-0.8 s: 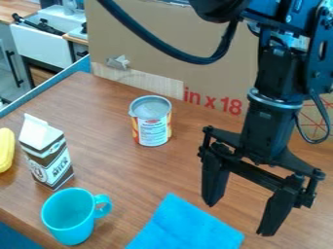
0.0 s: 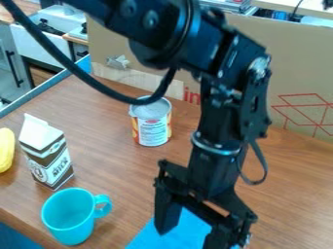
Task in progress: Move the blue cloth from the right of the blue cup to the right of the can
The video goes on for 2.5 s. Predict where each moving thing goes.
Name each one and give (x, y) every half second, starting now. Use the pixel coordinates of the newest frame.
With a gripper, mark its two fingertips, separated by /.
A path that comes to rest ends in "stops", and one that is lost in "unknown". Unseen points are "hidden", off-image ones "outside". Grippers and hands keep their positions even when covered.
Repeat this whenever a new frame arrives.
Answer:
blue cloth: (182, 246) (182, 246) (183, 239) (213, 201) (224, 167) (224, 155)
black robot gripper: (162, 233)/(211, 247) (155, 246)/(201, 247) (149, 242)/(189, 247) (178, 200)/(210, 215) (192, 164)/(222, 179) (188, 145)/(222, 160)

